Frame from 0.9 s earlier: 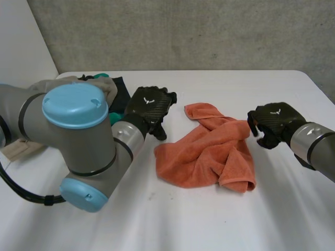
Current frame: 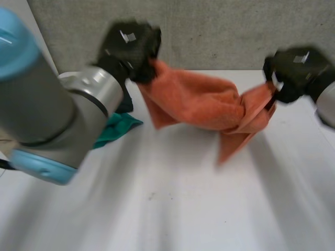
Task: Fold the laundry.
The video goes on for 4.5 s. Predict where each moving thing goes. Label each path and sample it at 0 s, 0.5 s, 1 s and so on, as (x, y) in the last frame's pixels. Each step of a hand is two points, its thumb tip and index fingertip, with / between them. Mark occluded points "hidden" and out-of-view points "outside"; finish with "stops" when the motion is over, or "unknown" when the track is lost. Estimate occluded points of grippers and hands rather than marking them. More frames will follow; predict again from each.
orange towel: (208, 106) (215, 125) (204, 136) (203, 138) (203, 139) (203, 139) (203, 140) (203, 140) (202, 138) (203, 136)
left black-gloved robot hand: (150, 76)/(154, 61) (146, 91)/(151, 71) (140, 121)/(151, 86) (142, 158)/(154, 133) (142, 153)/(154, 131) (138, 147)/(151, 125) (138, 155)/(149, 134) (140, 153)/(151, 135) (142, 143)/(150, 129) (138, 137)/(145, 123)
right black-gloved robot hand: (277, 97)/(270, 84) (273, 85)/(268, 73) (251, 113)/(246, 102) (252, 132)/(245, 118) (254, 136)/(246, 121) (255, 135)/(247, 120) (254, 139)/(246, 123) stops

